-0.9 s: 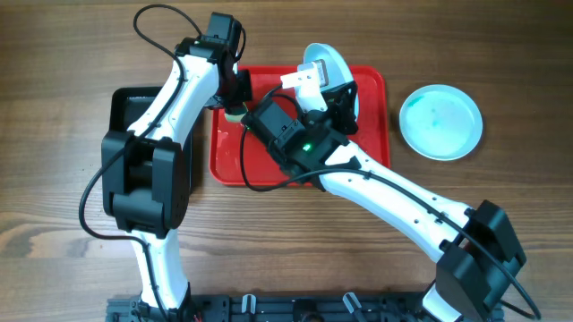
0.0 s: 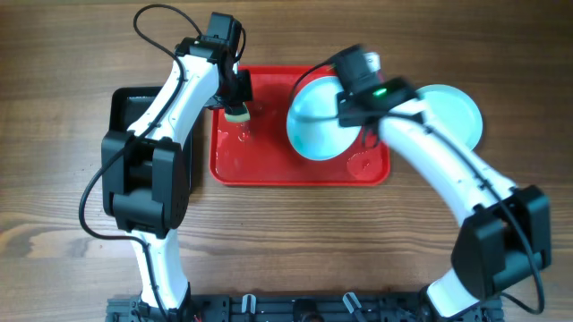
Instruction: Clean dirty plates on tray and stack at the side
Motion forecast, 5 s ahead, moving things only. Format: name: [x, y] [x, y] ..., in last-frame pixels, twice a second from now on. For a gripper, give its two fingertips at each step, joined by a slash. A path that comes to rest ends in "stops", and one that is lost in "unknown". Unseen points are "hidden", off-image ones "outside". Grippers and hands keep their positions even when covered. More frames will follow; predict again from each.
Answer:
light blue plate: [324, 118] [417, 117] [438, 118] stops
green and yellow sponge: [235, 104] [235, 104] [207, 118] [172, 136] [158, 143] stops
robot's left gripper: [237, 102]/[237, 102] [237, 102]/[237, 102] [227, 106]/[227, 106] [154, 118]/[154, 118] [144, 140]/[169, 138] [112, 100]/[161, 89] [112, 101]/[161, 89] [113, 101]/[161, 89] [113, 101]/[161, 89] [113, 101]/[161, 89] [114, 98]/[171, 91]
robot's right gripper: [361, 106]/[362, 106] [465, 116]/[465, 116] [461, 128]/[490, 152] [381, 104]/[418, 116] [374, 112]/[413, 120] [418, 96]/[473, 97] [434, 111]/[495, 107] [400, 162]/[451, 150] [389, 172]/[435, 160] stops

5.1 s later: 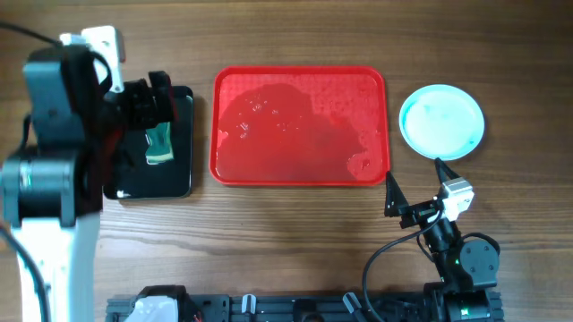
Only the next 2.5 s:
robot's left gripper: [106, 81]/[166, 75] [135, 145]/[188, 144] [142, 162]/[193, 162] [147, 164]/[196, 165] [152, 170]/[199, 170] [152, 170]/[199, 170]

